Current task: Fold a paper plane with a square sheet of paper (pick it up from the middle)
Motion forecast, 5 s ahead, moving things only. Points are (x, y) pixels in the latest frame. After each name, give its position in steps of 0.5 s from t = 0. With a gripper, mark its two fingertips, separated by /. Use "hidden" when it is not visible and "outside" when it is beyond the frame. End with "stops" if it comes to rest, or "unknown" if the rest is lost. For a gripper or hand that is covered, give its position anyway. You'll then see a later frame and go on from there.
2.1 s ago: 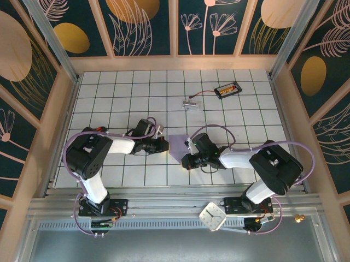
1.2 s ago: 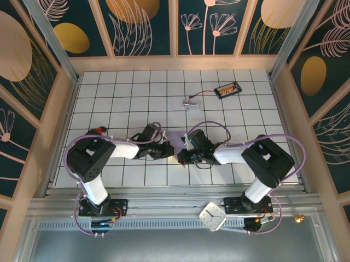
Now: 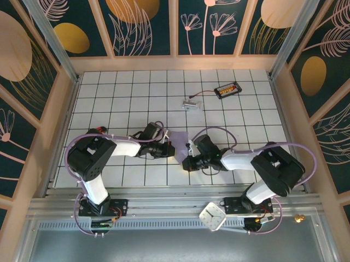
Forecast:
robot's left gripper: (174, 154)/(174, 154) (174, 154)/(175, 154) (174, 153)/(174, 153) (170, 149)/(170, 149) (159, 144)/(160, 143) (163, 148)/(168, 147) (167, 149)/(171, 147) (169, 150)/(172, 148) (171, 148)/(172, 148) (169, 144)/(169, 144) (163, 143)/(163, 143)
robot's right gripper: (183, 167)/(183, 167) (178, 159)/(179, 159) (180, 164)/(180, 164) (180, 164)/(181, 164) (181, 164)/(181, 164) (180, 157)/(181, 157) (182, 158)/(182, 158) (182, 158)/(182, 158) (182, 158)/(182, 158) (181, 150)/(183, 150) (169, 151)/(176, 149)

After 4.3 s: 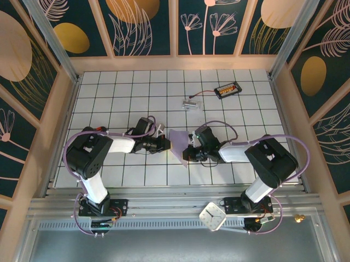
purple sheet of paper: (179, 145) (174, 144) (168, 144) (162, 144) (165, 143) (168, 143) (168, 144) (165, 146) (164, 147) (167, 144) (168, 142)
robot's left gripper: (171, 147)/(172, 147) (165, 142)/(165, 142) (163, 143)/(163, 143) (164, 145)/(164, 144) (164, 144)/(164, 144) (158, 140)/(164, 136) (160, 146)/(161, 145) (160, 148)/(161, 148) (161, 148)/(161, 148) (159, 147)/(162, 146) (160, 146)/(163, 145)
robot's right gripper: (183, 157)/(183, 157) (171, 148)/(176, 146) (169, 154)/(175, 151) (171, 152)/(175, 150) (173, 151)/(174, 150) (177, 151)/(178, 150) (175, 152)/(175, 152) (172, 153)/(172, 153) (170, 155)/(170, 155) (176, 151)/(176, 151) (177, 148)/(177, 148)

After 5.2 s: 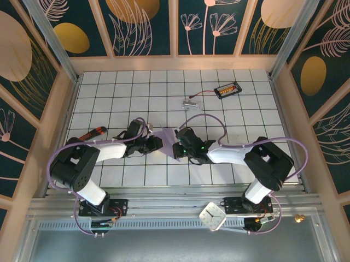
robot's left gripper: (160, 146)/(163, 145) (159, 149)/(161, 148) (159, 149)/(161, 148) (159, 148)/(162, 147) (158, 145)/(162, 143) (167, 142)/(168, 141) stops
robot's right gripper: (175, 148)/(175, 148) (170, 151)/(171, 151) (169, 153)/(169, 152) (170, 153)/(170, 153) (171, 154)/(171, 154) (171, 154)/(171, 154) (171, 154)/(172, 154) (171, 154)/(172, 154) (172, 155)/(173, 155) stops

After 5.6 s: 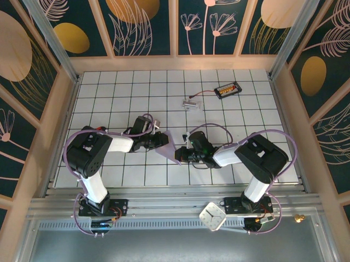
robot's left gripper: (166, 142)/(168, 141) (166, 137)/(170, 135) (166, 140)/(168, 139) (164, 145)/(167, 144) (166, 143)/(169, 142) (169, 140)/(172, 139) (170, 140)/(173, 138) stops
robot's right gripper: (175, 156)/(175, 156) (176, 156)/(176, 156) (176, 156)/(176, 156) (176, 156)/(176, 156) (176, 156)/(177, 156) (176, 156)/(177, 156) (176, 156)/(177, 156) (176, 156)/(177, 156) (176, 155)/(177, 156) (176, 150)/(178, 150) (177, 148)/(177, 148)

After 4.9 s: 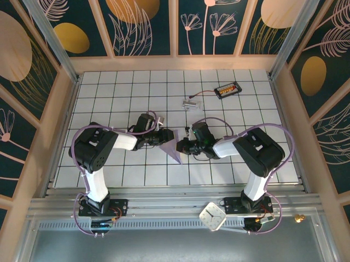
robot's left gripper: (171, 138)/(174, 137) (166, 137)/(171, 136) (165, 145)/(166, 144) (165, 145)/(166, 144) (167, 139)/(170, 138) (174, 138)/(176, 137) stops

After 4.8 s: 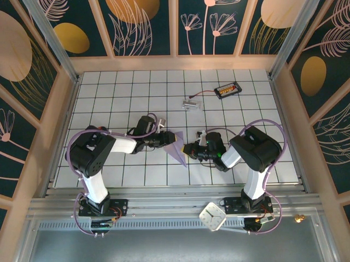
robot's left gripper: (172, 141)/(176, 139) (174, 140)/(178, 138) (174, 139)/(179, 137) (174, 139)/(178, 138) (166, 143)/(171, 141) (163, 138)/(167, 136) (168, 137)/(171, 135) (166, 139)/(169, 138) (168, 138)/(172, 137) stops
robot's right gripper: (182, 150)/(182, 150) (182, 150)/(182, 150) (182, 150)/(182, 150) (182, 150)/(182, 150) (178, 148)/(178, 148) stops

